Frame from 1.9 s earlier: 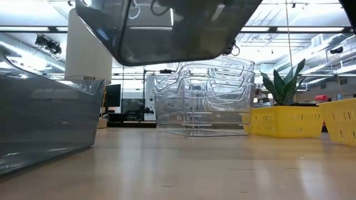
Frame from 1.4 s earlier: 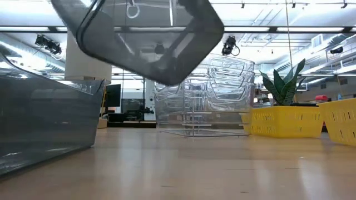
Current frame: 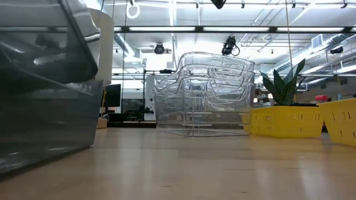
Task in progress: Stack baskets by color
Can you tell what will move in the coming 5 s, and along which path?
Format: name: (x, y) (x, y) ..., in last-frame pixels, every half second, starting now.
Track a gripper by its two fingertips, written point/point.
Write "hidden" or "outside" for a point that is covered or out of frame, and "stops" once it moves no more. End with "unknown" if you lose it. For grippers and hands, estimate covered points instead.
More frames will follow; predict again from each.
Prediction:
smoky gray plastic bin: (39, 39) (35, 63) (38, 72) (40, 86) (40, 87) (40, 87) (40, 87) (40, 87) (40, 87) (38, 86) (36, 85)
smoky gray plastic bin: (42, 116) (38, 109) (43, 110) (43, 110) (43, 110) (43, 110) (43, 110) (43, 110) (43, 110) (41, 109) (38, 107)
robot's left gripper: outside outside outside outside outside outside outside outside outside (33, 17)/(33, 17) (53, 35)/(53, 35)
robot's right gripper: outside outside outside outside/(202, 5) outside outside outside outside outside stops

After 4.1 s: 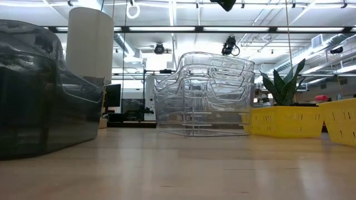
smoky gray plastic bin: (43, 110) (40, 108) (37, 107) (36, 106) (38, 106) stops
smoky gray plastic bin: hidden hidden hidden (35, 54) (36, 58) (37, 63) (37, 70) stops
yellow slotted basket: (344, 122) (344, 122) (344, 122) (344, 122) (344, 122) (344, 122) (344, 122) (344, 122) (344, 122) (343, 121) (340, 111)
robot's left gripper: outside (43, 22)/(43, 22) (51, 39)/(51, 39) (62, 58)/(51, 54) (42, 78)/(36, 76) (56, 80)/(46, 76) (64, 88)/(50, 85) (75, 72)/(64, 68) (58, 71)/(46, 66) (65, 45)/(55, 37) (72, 4)/outside
robot's right gripper: outside outside outside/(210, 0) outside/(221, 12) (240, 5)/(233, 24) (255, 13)/(249, 31) (301, 43)/(293, 57) outside/(344, 85) outside/(352, 100) outside outside

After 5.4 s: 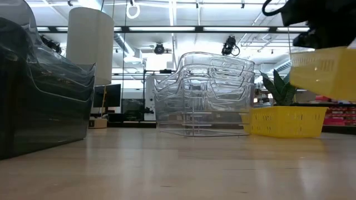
yellow slotted basket: (332, 73) (304, 80) (297, 89) (307, 99) (317, 109) (322, 113) stops
yellow slotted basket: (284, 121) (284, 121) (291, 121) (304, 122) (316, 123) (322, 123) stops
robot's left gripper: outside outside outside outside (78, 3)/outside outside outside outside stops
robot's right gripper: (325, 72)/(325, 72) (282, 70)/(281, 70) (268, 86)/(268, 86) (292, 91)/(292, 91) (308, 101)/(304, 102) (316, 80)/(309, 84) (355, 71)/(342, 78) outside outside outside outside

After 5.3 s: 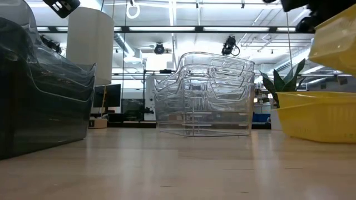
yellow slotted basket: (340, 43) (335, 63) (330, 82) (326, 99) (325, 103) (324, 108) (324, 112) stops
robot's left gripper: outside (74, 1)/outside (75, 2)/outside (74, 2)/outside (74, 3)/outside outside (67, 25)/(54, 14) (82, 13)/(77, 7) (89, 36)/(89, 36) (88, 39)/(87, 39) (86, 41)/(85, 40)
robot's right gripper: (333, 50)/(332, 51) (300, 63)/(300, 63) (301, 73)/(301, 73) (302, 90)/(300, 90) (286, 90)/(280, 91) (279, 81)/(274, 84) (273, 68)/(268, 74) (268, 40)/(262, 48) (267, 51)/(261, 58) (265, 49)/(260, 55) (258, 64)/(257, 67)

